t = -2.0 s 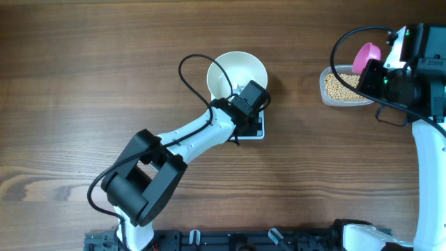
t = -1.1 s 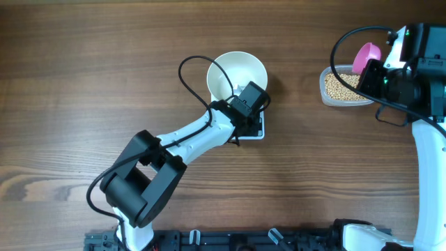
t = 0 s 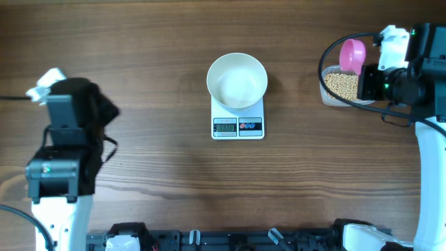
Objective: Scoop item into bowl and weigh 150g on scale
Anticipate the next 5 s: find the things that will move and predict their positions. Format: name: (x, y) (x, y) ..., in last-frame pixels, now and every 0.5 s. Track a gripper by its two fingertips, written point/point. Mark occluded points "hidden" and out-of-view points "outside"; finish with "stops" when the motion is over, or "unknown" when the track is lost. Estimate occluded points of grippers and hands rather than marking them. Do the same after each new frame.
pink measuring scoop: (354, 59) (361, 56) (369, 54) (382, 46) (398, 36) (393, 35) (388, 34) (385, 43) (385, 46) (384, 49) (383, 51)
robot's left gripper: (84, 103)/(94, 95) (27, 144)/(48, 107) (19, 140)/(36, 105) (20, 140)/(37, 104) (38, 120)/(53, 86) (65, 87)/(79, 58) (159, 108)/(187, 100) (186, 135)/(215, 139) (175, 130)/(203, 132) (176, 117)/(204, 120) (176, 117)/(203, 120)
robot's right gripper: (362, 78)/(362, 78) (365, 78)/(366, 78) (373, 74)/(374, 74) (378, 64)/(378, 64) (399, 58)/(399, 58) (396, 38)/(397, 38) (388, 57)/(389, 57) (386, 63)/(387, 63) (384, 69)/(385, 69) stops

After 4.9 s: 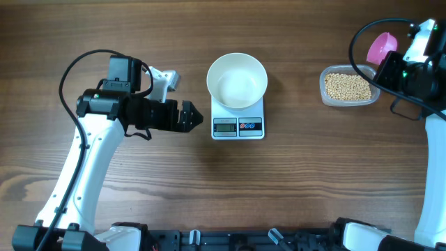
pink measuring scoop: (383, 51) (383, 51) (383, 51) (386, 52) (397, 58) (392, 64) (370, 79) (365, 81) (360, 83) (358, 86) (356, 86)
robot's right gripper: (384, 70)/(384, 70) (384, 70)/(384, 70) (384, 70)/(384, 70) (384, 70)/(385, 70) (396, 76)/(397, 76) (390, 79)/(390, 79) (379, 84)/(379, 84) (375, 83)/(376, 83) (368, 85)/(368, 85) (369, 89)/(369, 89) (362, 91)/(363, 91)

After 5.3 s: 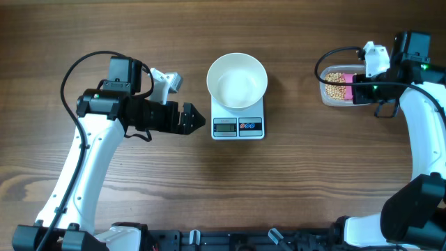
pink measuring scoop: (352, 87) (349, 87) (348, 87) (347, 87) (348, 87) (348, 85) (355, 86) (361, 85) (361, 83) (356, 80) (344, 75)
robot's right gripper: (355, 91)/(355, 91) (350, 96)/(350, 96) (360, 97)/(360, 97) (359, 100)/(359, 101) (360, 100)/(361, 100) (366, 100)/(366, 100) (374, 101)/(374, 101) (383, 104)/(384, 105) (382, 103)/(382, 103) (381, 101)/(381, 101) (377, 101)/(377, 101)

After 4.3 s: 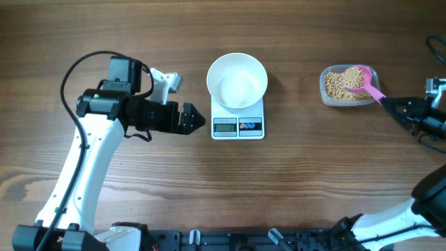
pink measuring scoop: (360, 82) (348, 77) (337, 72) (304, 67) (271, 61) (261, 62) (250, 63) (248, 65) (246, 65) (256, 58) (331, 57)
robot's right gripper: (382, 101)/(382, 101) (380, 101)/(380, 101) (360, 94)/(360, 94) (322, 80)/(321, 80) (300, 76)/(300, 76) (278, 72)/(278, 72) (268, 76)/(268, 76) (267, 82)/(267, 82) (264, 81)/(264, 81) (268, 75)/(269, 75) (361, 67)/(361, 67)

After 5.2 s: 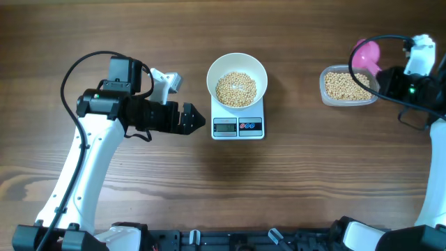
pink measuring scoop: (367, 57) (370, 69) (370, 74) (367, 75) (365, 76) (358, 79) (347, 82) (337, 85) (340, 86) (339, 86) (346, 84)
robot's right gripper: (380, 76)/(380, 76) (381, 87)/(381, 87) (372, 86)/(372, 86) (370, 88)/(371, 88) (363, 91)/(364, 91) (361, 94)/(361, 94) (348, 95)/(348, 95) (337, 96)/(337, 96) (349, 97)/(349, 97) (352, 100)/(352, 100) (355, 99)/(355, 99)

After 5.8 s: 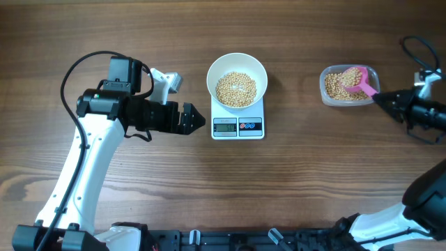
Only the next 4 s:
pink measuring scoop: (357, 81) (365, 80) (363, 76) (325, 70) (275, 77) (252, 68) (251, 61) (247, 67) (245, 67)
robot's right gripper: (374, 98)/(374, 98) (383, 101)/(383, 101) (381, 98)/(381, 98) (347, 91)/(347, 92) (299, 93)/(299, 93) (279, 80)/(279, 80) (273, 78)/(273, 78) (269, 82)/(269, 82) (266, 83)/(266, 83)

